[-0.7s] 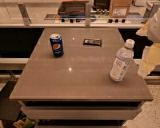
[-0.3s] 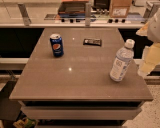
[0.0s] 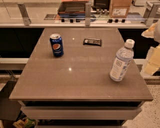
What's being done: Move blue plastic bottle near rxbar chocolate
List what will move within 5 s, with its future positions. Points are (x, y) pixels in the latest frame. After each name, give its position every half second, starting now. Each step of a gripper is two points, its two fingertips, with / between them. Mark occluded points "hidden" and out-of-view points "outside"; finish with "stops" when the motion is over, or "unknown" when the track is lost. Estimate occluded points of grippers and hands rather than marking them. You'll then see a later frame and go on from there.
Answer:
robot gripper: (143, 75)/(142, 34) (148, 83)/(155, 44) (150, 87)/(159, 53) (148, 90)/(159, 60) (141, 89)/(159, 64) (136, 86)/(155, 62) (131, 84)/(151, 59) (125, 80)/(145, 56) (119, 77)/(136, 54) (114, 76)/(130, 54) (111, 72)/(124, 56)

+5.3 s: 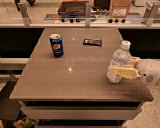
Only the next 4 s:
clear plastic water bottle: (119, 63) (120, 63) (124, 57) (128, 49) (129, 39) (124, 39) (117, 37) (112, 33) (107, 32)
robot gripper: (109, 68)/(120, 57) (111, 66)/(121, 57) (115, 60)/(124, 53) (119, 50)/(128, 45) (120, 40)/(129, 35) (116, 40)/(125, 35) (110, 38)/(118, 33) (104, 35)/(113, 30) (100, 33)/(108, 28)

